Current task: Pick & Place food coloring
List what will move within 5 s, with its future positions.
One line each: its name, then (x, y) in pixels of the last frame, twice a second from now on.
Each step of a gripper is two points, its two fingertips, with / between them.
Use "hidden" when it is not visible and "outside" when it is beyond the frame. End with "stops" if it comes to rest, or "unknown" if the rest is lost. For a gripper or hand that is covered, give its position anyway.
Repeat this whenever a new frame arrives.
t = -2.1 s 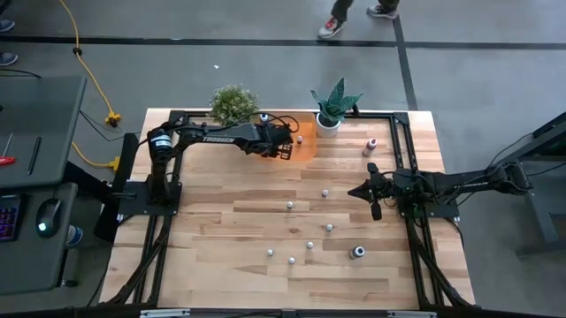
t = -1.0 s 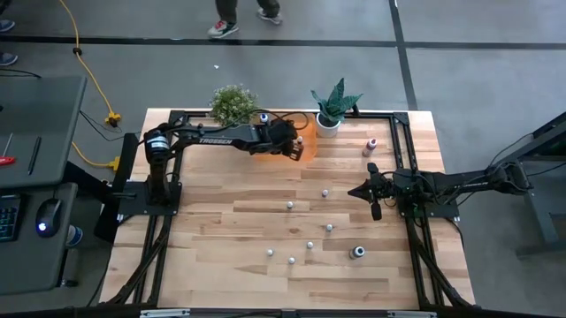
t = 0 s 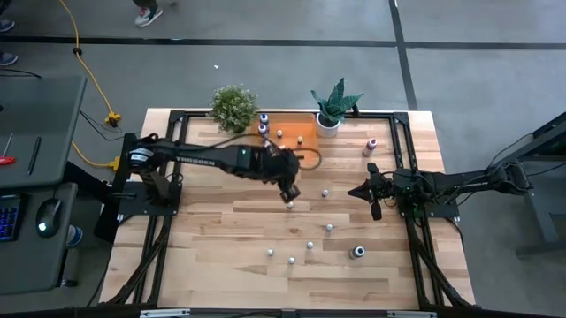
robot's left gripper: (292, 171)/(294, 177) (268, 195)/(271, 200) (269, 215)/(271, 224) (268, 198)/(272, 212) (276, 196)/(280, 210) (286, 197)/(289, 211) (290, 193)/(288, 207) (293, 197)/(290, 212) (292, 199)/(290, 210) stops

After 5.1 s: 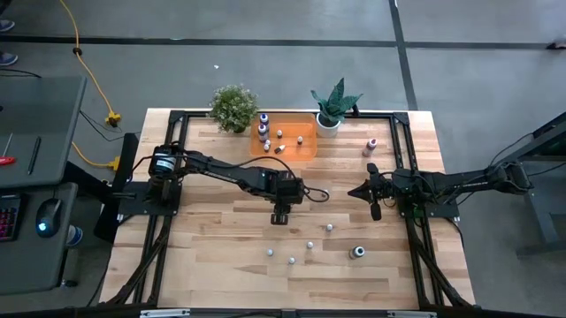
small food coloring bottle with white cap: hidden hidden hidden hidden hidden hidden hidden (289, 202) (282, 198) (280, 181) (280, 161)
robot's left gripper: (291, 198)/(291, 207) (291, 199)/(291, 207) (291, 199)/(291, 208) (291, 200)/(291, 207) (291, 203)/(291, 205) (290, 202)/(290, 204) (297, 198)/(296, 200) (293, 196)/(292, 198) (283, 195)/(281, 197) (287, 177)/(286, 179) (287, 139)/(288, 140)

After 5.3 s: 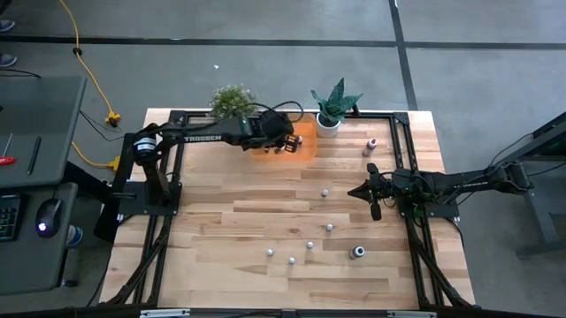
robot's left gripper: (280, 134)/(282, 135) (272, 141)/(274, 141) (271, 148)/(273, 148) (269, 150)/(272, 150) (269, 148)/(272, 149) (270, 144)/(273, 144) (269, 144)/(273, 144) (270, 143)/(273, 144) (270, 142)/(275, 143) (274, 135)/(282, 137) (284, 119)/(293, 124)

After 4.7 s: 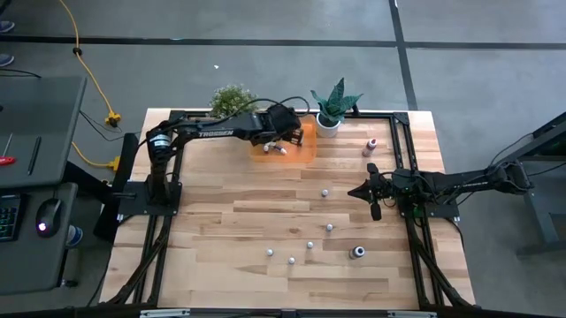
robot's left gripper: (279, 126)/(288, 129) (285, 122)/(293, 129) (256, 142)/(261, 152) (247, 197)/(246, 208) (252, 214)/(249, 224) (260, 224)/(256, 234) (262, 242)/(255, 251) (273, 248)/(266, 255) stops

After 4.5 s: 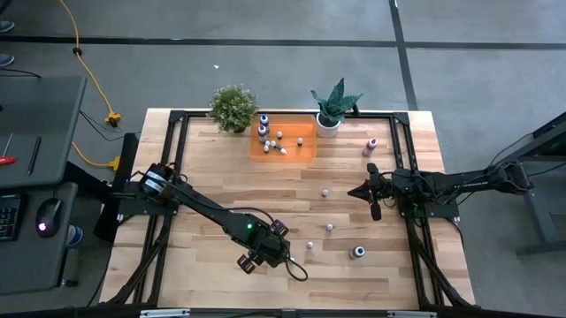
robot's left gripper: (275, 249)/(268, 256) (275, 251)/(269, 257) (273, 251)/(270, 254) (273, 249)/(272, 251) (269, 241)/(267, 243) (250, 251)/(248, 252) (268, 242)/(266, 244) (290, 169)/(290, 171) (288, 135)/(289, 136) (288, 132)/(289, 133) (284, 143)/(285, 144)

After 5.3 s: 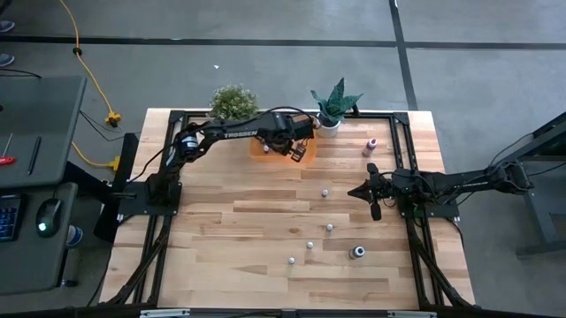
robot's left gripper: (280, 146)/(281, 146) (278, 149)/(280, 150) (276, 148)/(279, 149) (276, 150)/(279, 151) (273, 148)/(280, 150) (268, 135)/(281, 138) (267, 119)/(280, 126) (265, 156)/(269, 170) (260, 207)/(255, 221) (275, 224)/(270, 239) (282, 233)/(276, 249)

